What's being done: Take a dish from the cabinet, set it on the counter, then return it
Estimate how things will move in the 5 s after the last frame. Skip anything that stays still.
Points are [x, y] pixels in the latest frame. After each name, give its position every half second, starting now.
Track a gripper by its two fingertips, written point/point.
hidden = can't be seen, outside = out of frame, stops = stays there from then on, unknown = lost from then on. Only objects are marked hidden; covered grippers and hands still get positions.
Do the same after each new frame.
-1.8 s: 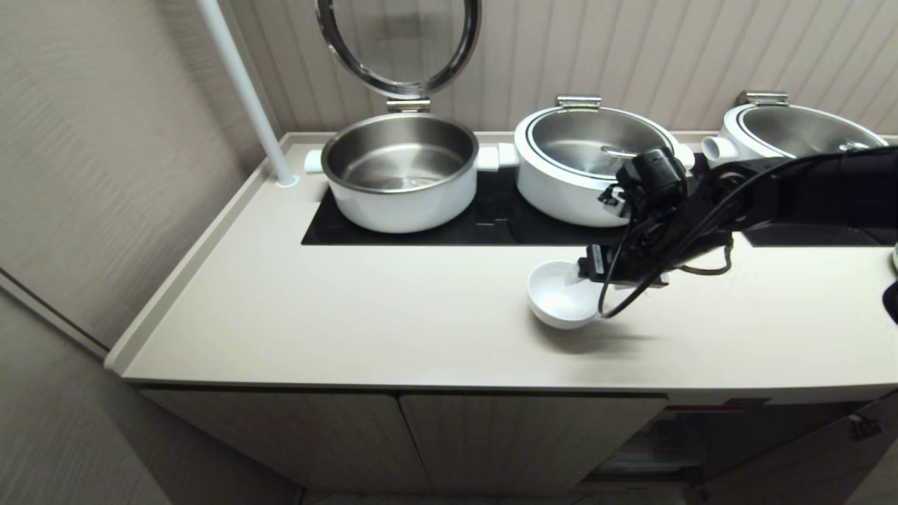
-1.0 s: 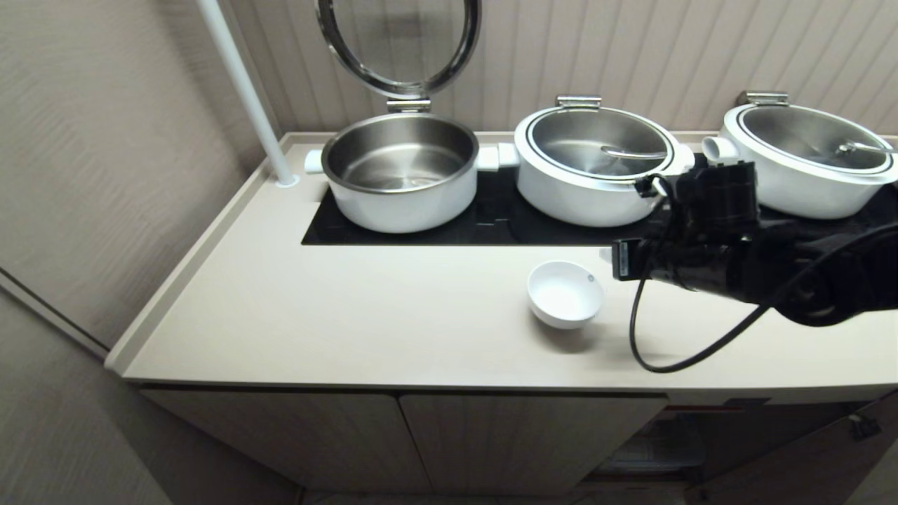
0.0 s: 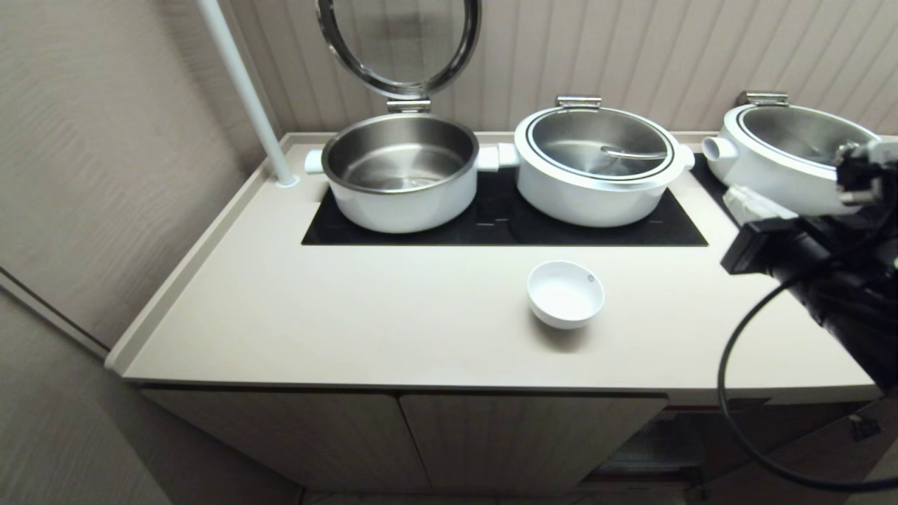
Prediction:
robot's right gripper: [732, 197]/[735, 197] [841, 388]/[844, 387] outside outside outside outside outside outside outside outside outside

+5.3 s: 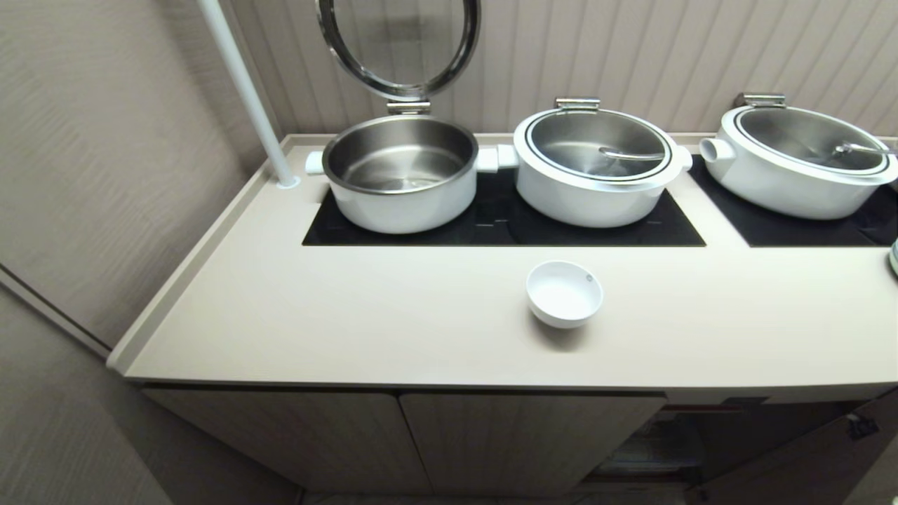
robot's right gripper: outside [852, 399]/[856, 399] [770, 321]/[773, 320] [685, 271]/[687, 271] [656, 262]/[658, 262] [634, 270]/[636, 269] [628, 273]/[630, 273] [619, 281]/[621, 281] [598, 281]/[630, 275] [585, 291]/[628, 281] [573, 304]/[621, 291]

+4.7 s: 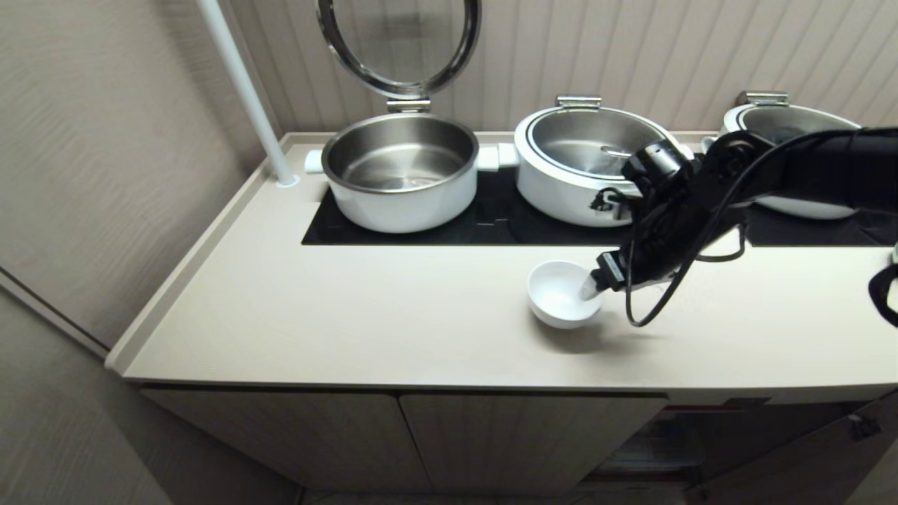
small white bowl: [565, 295] [565, 295] [565, 295] [565, 295] [565, 295] [563, 294] [561, 294] [562, 292] [579, 289] [604, 293] [635, 312]
robot's right gripper: [582, 299]/[629, 287] [567, 309]/[616, 295] [566, 312]/[615, 298] [564, 311]/[614, 297] [573, 308]/[602, 300] [579, 294]/[583, 293] [580, 293]/[584, 293] [587, 292]/[592, 292] [600, 291]/[605, 292] [631, 296]/[637, 296] [656, 309]/[662, 310]

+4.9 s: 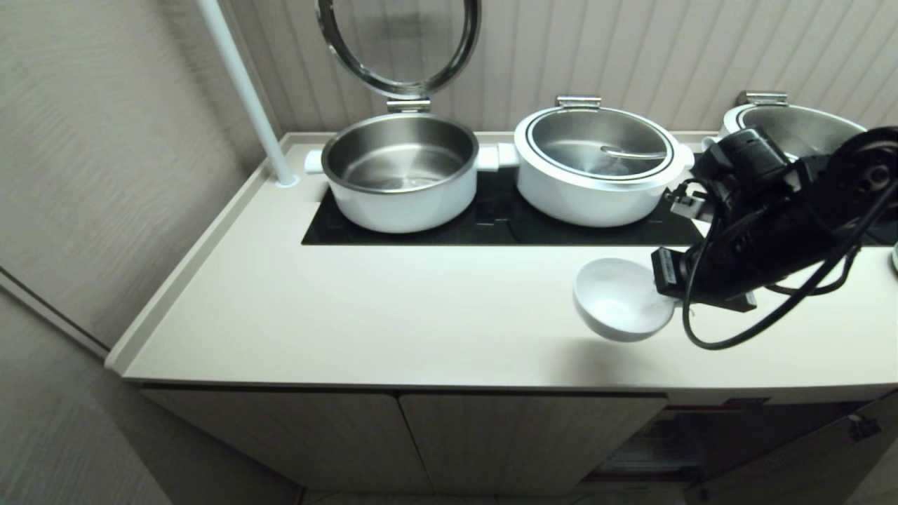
small white bowl: [624, 299] [665, 347] [719, 429] [763, 483] [779, 501] [782, 504] [780, 504] [776, 504] stops
robot's right gripper: [648, 303]/[654, 304] [688, 347]/[695, 348] [748, 436]/[755, 436] [796, 494]/[803, 494] outside outside outside outside outside stops

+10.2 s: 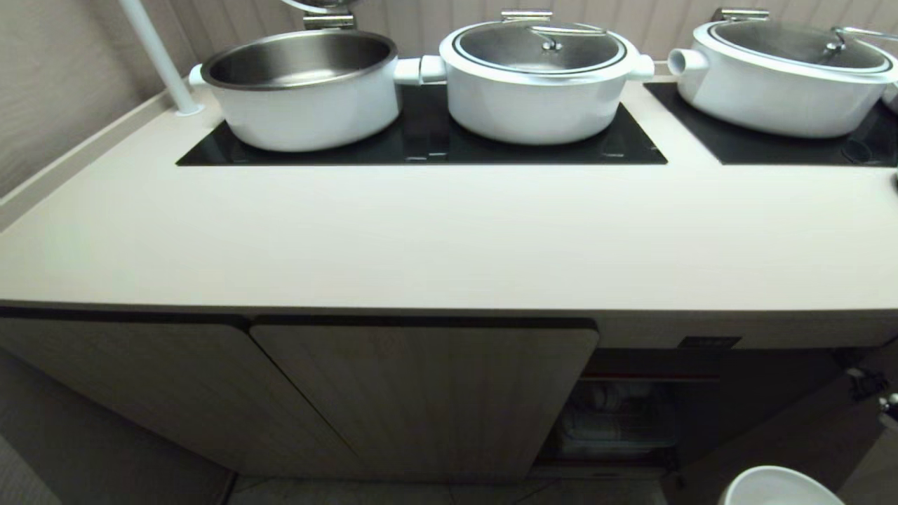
small white bowl: [786, 504] [786, 504] [786, 504] [786, 504] [786, 504] [787, 504] [786, 503] [787, 500] [785, 491] [766, 453] [749, 418]
robot's right gripper: outside outside outside outside outside outside outside outside outside [791, 461]/[799, 464] [770, 424]/[777, 429]

